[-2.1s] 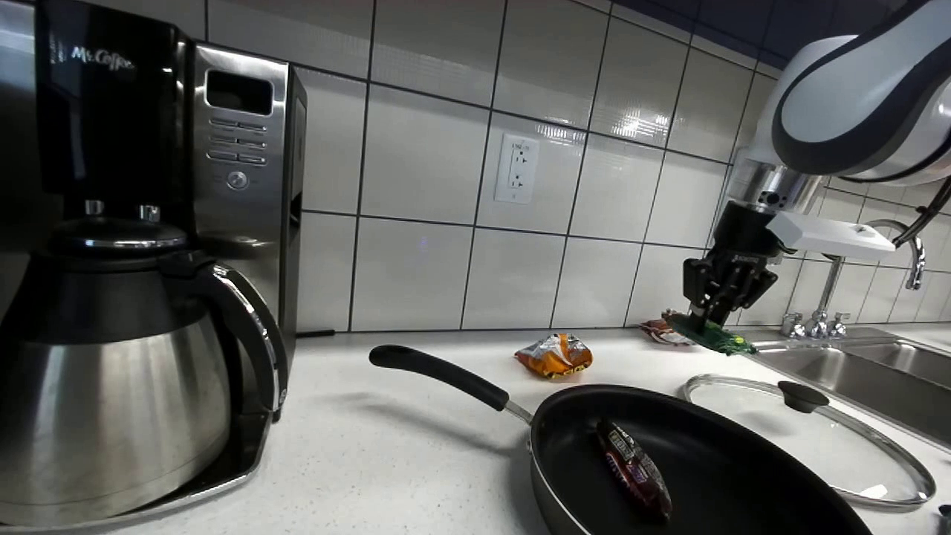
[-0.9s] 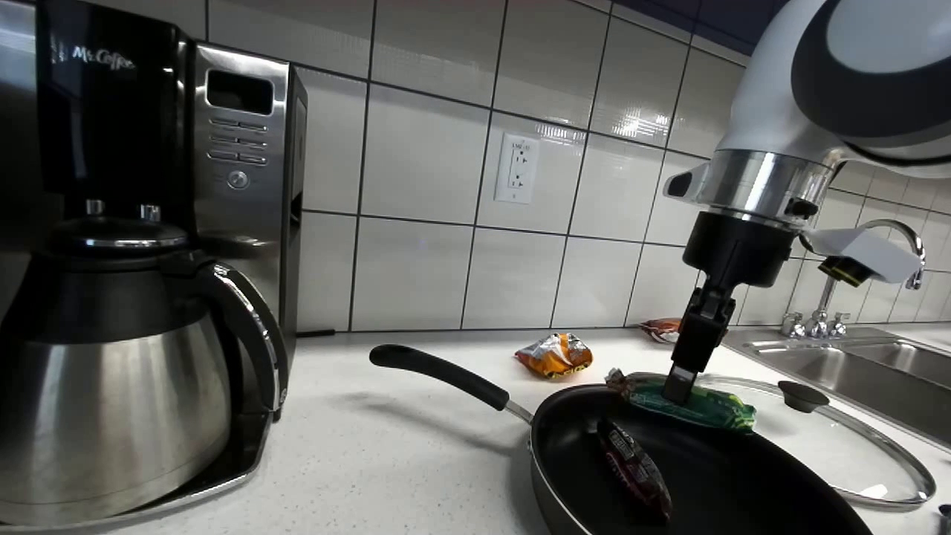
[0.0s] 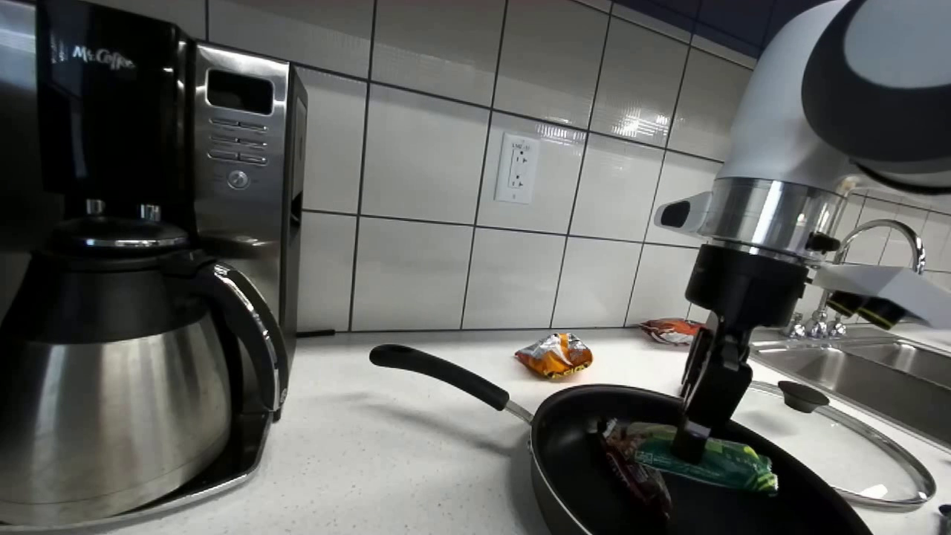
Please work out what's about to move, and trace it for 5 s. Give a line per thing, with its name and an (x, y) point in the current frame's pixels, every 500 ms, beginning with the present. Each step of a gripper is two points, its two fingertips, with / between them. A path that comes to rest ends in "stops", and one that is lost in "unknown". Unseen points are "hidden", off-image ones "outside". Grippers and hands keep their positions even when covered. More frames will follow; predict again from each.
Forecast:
green snack bar: (692, 458) (634, 526) (622, 529) stops
gripper: (681, 441)/(682, 456) (677, 438)/(682, 472) (688, 398)/(685, 433) (744, 364)/(725, 388) (739, 367)/(722, 393) (757, 377)/(727, 397) (845, 412)/(784, 417) outside/(891, 459) outside/(934, 450) outside/(935, 451) outside/(936, 464)

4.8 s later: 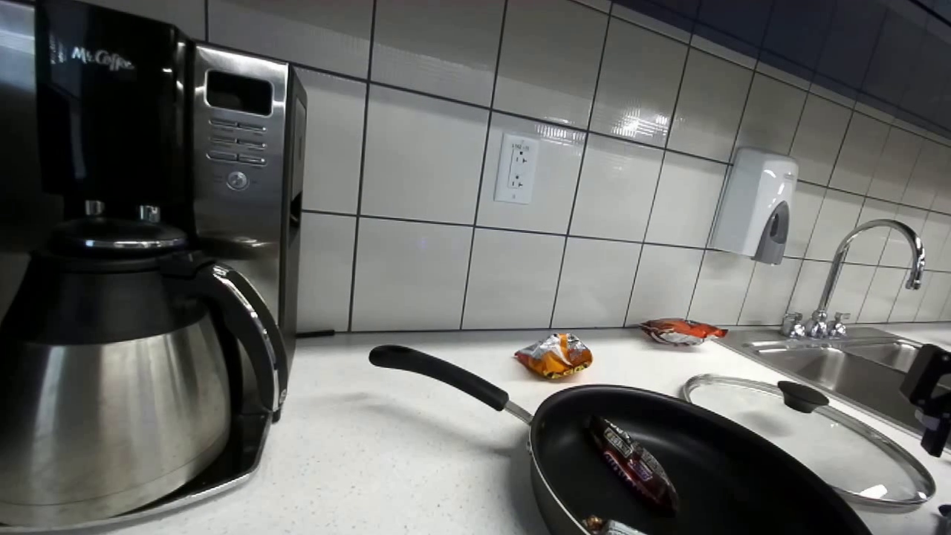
green and white snack bar: (945, 517) (945, 517) (945, 517) (945, 517) (945, 517) (945, 520) (941, 516) (903, 461) (847, 438) (788, 421) (748, 433)
gripper: outside/(935, 454) outside/(938, 483) outside/(934, 521) outside outside outside outside/(927, 525) (926, 474)/(881, 462) (862, 453)/(825, 446) (800, 431)/(770, 427) (758, 439)/(732, 436)

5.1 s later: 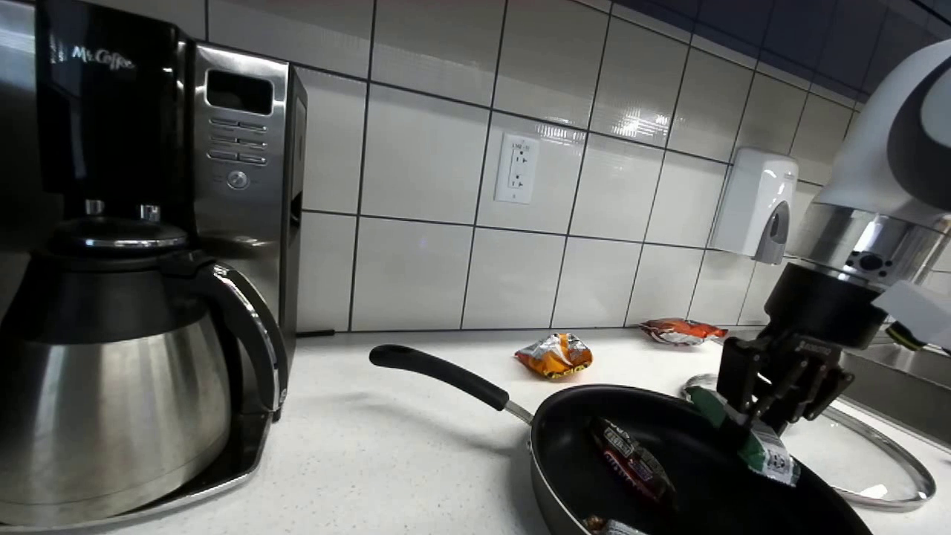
green and white snack bar: (743, 435) (728, 498) (713, 501) stops
gripper: (755, 444)/(729, 442) (746, 491)/(718, 492) (770, 470)/(713, 473) (810, 412)/(749, 408) (910, 407)/(842, 395) outside/(938, 404) outside outside outside outside outside

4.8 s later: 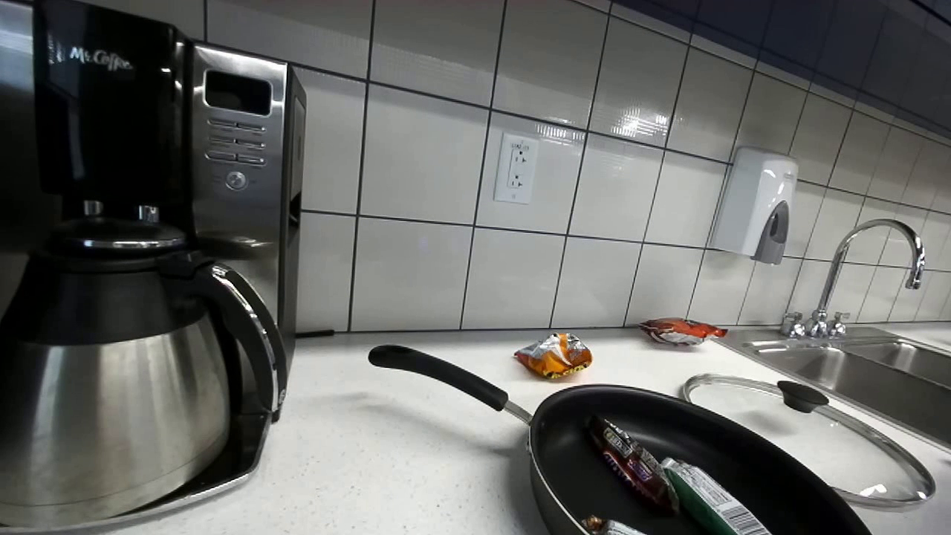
purple snack bar: hidden hidden hidden hidden hidden hidden hidden hidden hidden (939, 400) (901, 392)
gripper: outside outside outside outside outside outside outside outside outside outside (921, 402)/(915, 402)

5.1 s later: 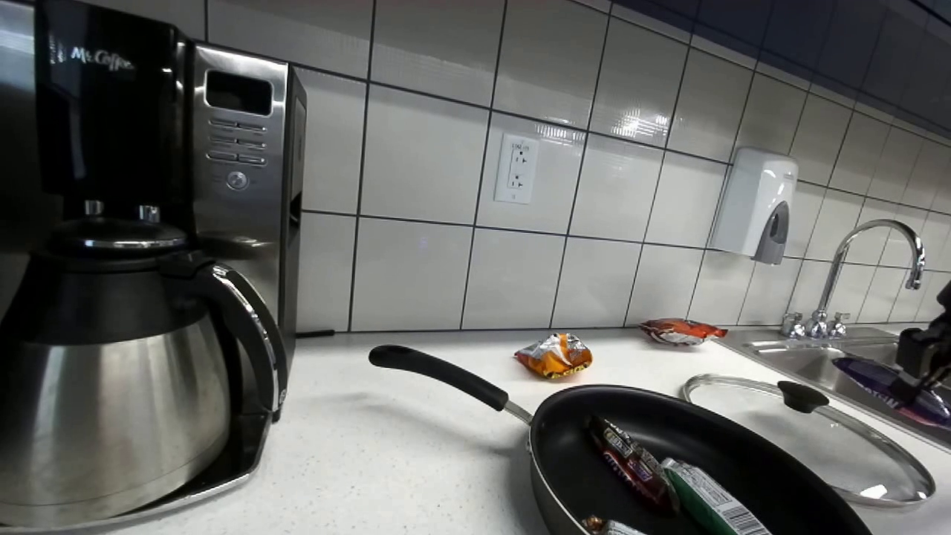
purple snack bar: (895, 391) (823, 382) (749, 379) (670, 396) (616, 423) (594, 435) (598, 446) (608, 456) stops
dark red candy bar: (635, 462) (635, 462) (635, 462) (634, 462) (631, 465) (612, 473) (619, 475) (640, 468) (647, 463) stops
gripper: (910, 399)/(904, 399) (829, 387)/(824, 388) (750, 382)/(747, 383) (672, 395)/(669, 398) (618, 423)/(614, 426) (596, 431)/(591, 436) (626, 440)/(610, 467) (678, 428)/(660, 466) (676, 377)/(651, 401) (721, 328)/(689, 337) (801, 328)/(765, 333)

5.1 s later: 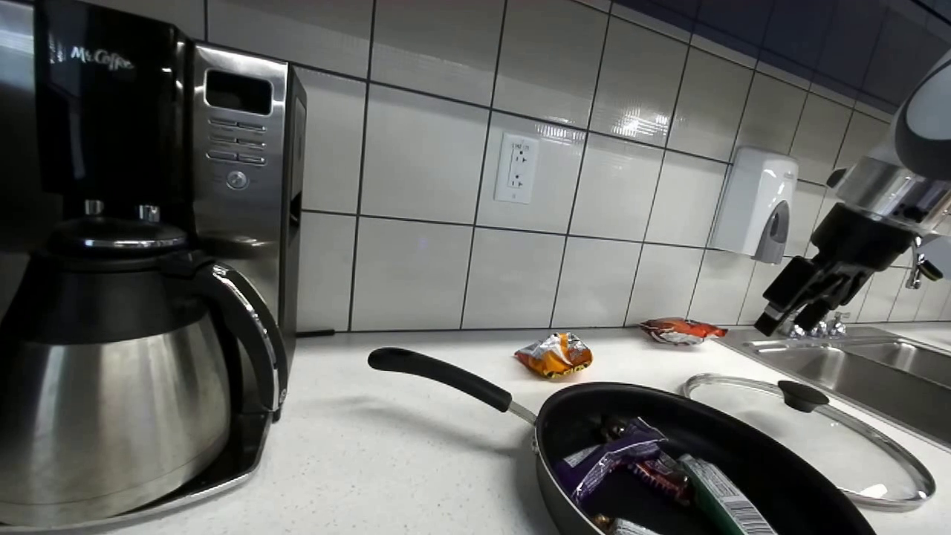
glass lid with black knob: (807, 440) (807, 440) (807, 440) (807, 440) (807, 440) (807, 440) (807, 440) (807, 440) (807, 440) (802, 432) (790, 402)
gripper: (800, 328)/(764, 333) (800, 328)/(764, 333) (808, 332)/(771, 338) (828, 356)/(786, 357) (820, 370)/(778, 368) (829, 372)/(789, 373) (830, 384)/(789, 384) (829, 393)/(788, 394) (814, 397)/(782, 399) (807, 396)/(780, 399) (793, 361)/(770, 365)

